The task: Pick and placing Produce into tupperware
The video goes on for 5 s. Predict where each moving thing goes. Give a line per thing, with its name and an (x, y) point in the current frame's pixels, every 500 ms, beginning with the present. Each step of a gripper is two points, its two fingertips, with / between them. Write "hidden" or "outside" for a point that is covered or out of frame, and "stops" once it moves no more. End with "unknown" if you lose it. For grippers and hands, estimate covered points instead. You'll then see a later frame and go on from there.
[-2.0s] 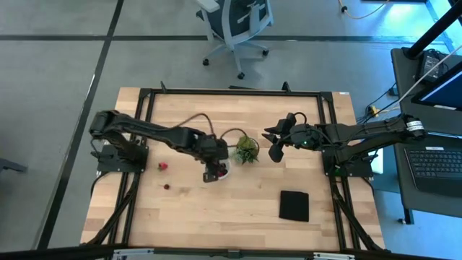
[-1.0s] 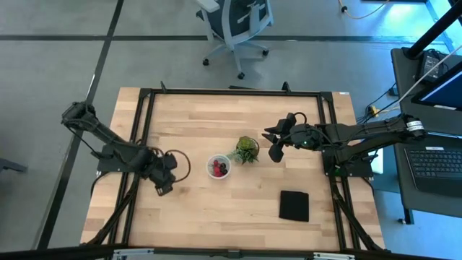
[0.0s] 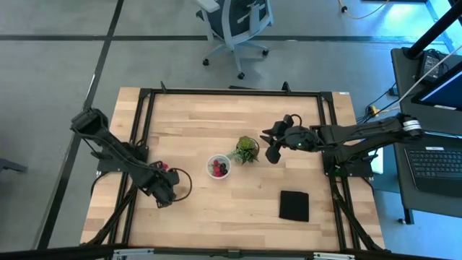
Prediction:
robot's left gripper: (166, 181)/(168, 190) (166, 182)/(168, 190) (167, 184)/(168, 189) (171, 186)/(172, 189) (197, 173)/(197, 177) (215, 156)/(216, 160) (218, 163)/(218, 166) (219, 163)/(220, 167) (220, 163)/(221, 170) (196, 152)/(197, 160) (168, 147)/(172, 154)

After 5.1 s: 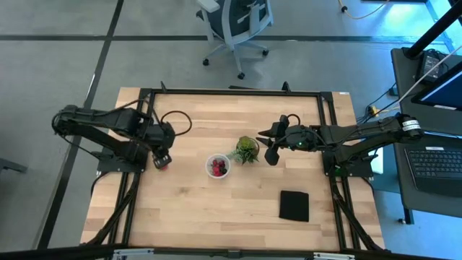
robot's left gripper: (163, 146)/(167, 154) (154, 144)/(161, 155) (161, 157)/(168, 166) (159, 160)/(166, 169) (160, 164)/(167, 174) (162, 166)/(167, 173) (164, 165)/(168, 169) (194, 157)/(196, 163) (217, 155)/(218, 162) (217, 162)/(218, 169) (218, 162)/(219, 168)

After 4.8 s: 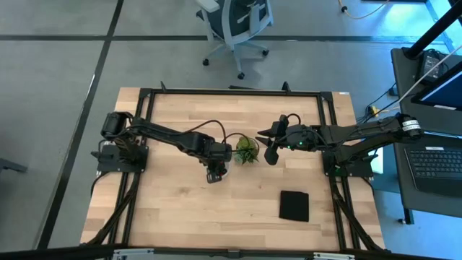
robot's left gripper: (217, 162)/(219, 168) (217, 160)/(219, 169) (225, 143)/(227, 154) (216, 124)/(220, 134) (210, 141)/(212, 150) (202, 140)/(206, 149) stops
robot's right gripper: (256, 138)/(258, 134) (256, 138)/(258, 134) (262, 139)/(264, 135) (277, 151)/(278, 146) (279, 154)/(279, 149) (279, 161)/(281, 151) (277, 161)/(279, 151) (275, 164)/(278, 155) (275, 164)/(277, 157) (276, 162)/(277, 159) (278, 160)/(279, 158)

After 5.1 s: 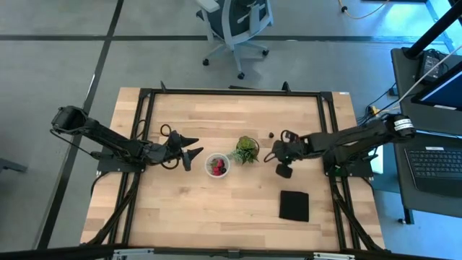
robot's right gripper: (276, 157)/(277, 155) (244, 144)/(244, 141) (221, 161)/(221, 158) (219, 168)/(219, 166) (219, 169)/(219, 166) (219, 170)/(219, 165) (219, 170)/(219, 162) (229, 158)/(228, 149) (272, 127)/(274, 119) (270, 122)/(278, 111) (274, 128)/(284, 119)

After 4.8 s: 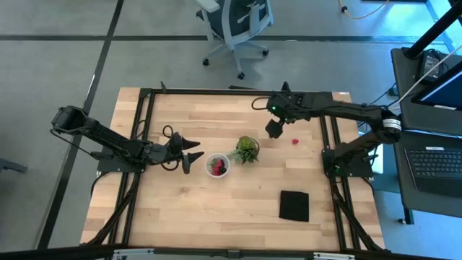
robot's right gripper: (272, 124)/(281, 113) (272, 134)/(283, 126) (268, 139)/(278, 131) (266, 142)/(275, 135) (269, 140)/(272, 137) (271, 137)/(274, 134) (248, 122)/(251, 118) (223, 147)/(224, 142) (218, 163)/(219, 158) (222, 169)/(223, 165) (222, 170)/(223, 165)

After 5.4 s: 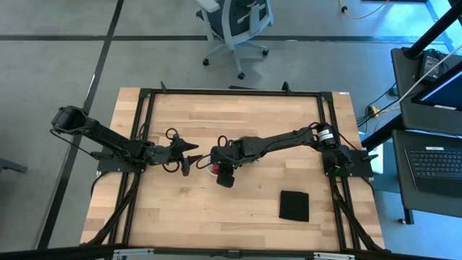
robot's right gripper: (221, 171)/(223, 165) (223, 161)/(226, 150) (280, 130)/(289, 122) (295, 135)/(304, 131) (288, 140)/(300, 136) (285, 141)/(299, 139) (286, 141)/(299, 140) (289, 142)/(298, 141) (291, 143)/(295, 142) (276, 133)/(280, 132) (242, 119)/(245, 115)

